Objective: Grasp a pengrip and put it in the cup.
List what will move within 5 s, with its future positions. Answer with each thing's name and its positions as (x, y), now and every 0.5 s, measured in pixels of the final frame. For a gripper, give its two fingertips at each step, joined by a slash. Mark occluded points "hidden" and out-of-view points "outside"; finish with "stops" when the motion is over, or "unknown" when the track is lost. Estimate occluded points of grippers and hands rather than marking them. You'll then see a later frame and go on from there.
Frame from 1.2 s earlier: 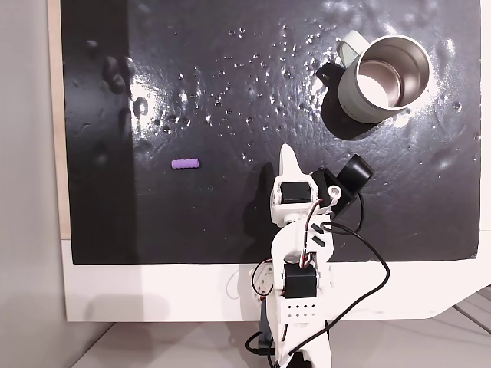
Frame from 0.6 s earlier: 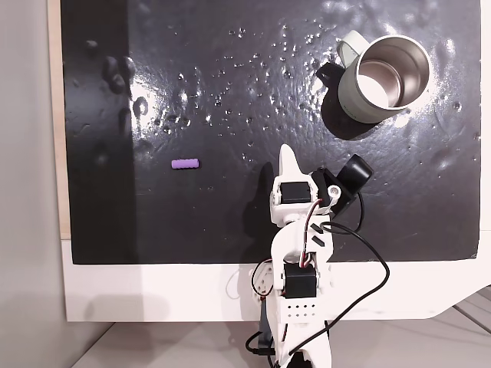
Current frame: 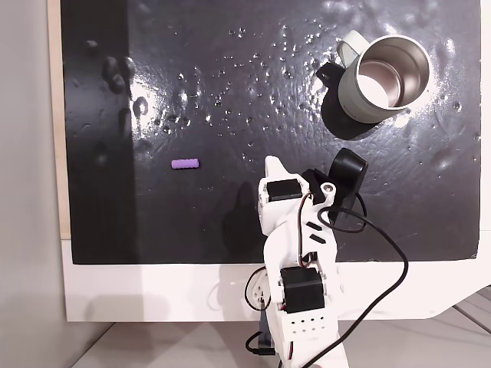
purple pen grip: (185, 164) (185, 164) hidden hidden hidden hidden hidden hidden hidden hidden (372, 80)
gripper: (274, 156)/(274, 156) (243, 151)/(247, 127) (196, 150)/(197, 126) (195, 165)/(194, 143) (185, 173)/(183, 154) (186, 172)/(186, 169) (175, 163)/(175, 162) (212, 126)/(212, 125) (326, 88)/(326, 87) (410, 59)/(411, 58) (413, 59)/(440, 19)

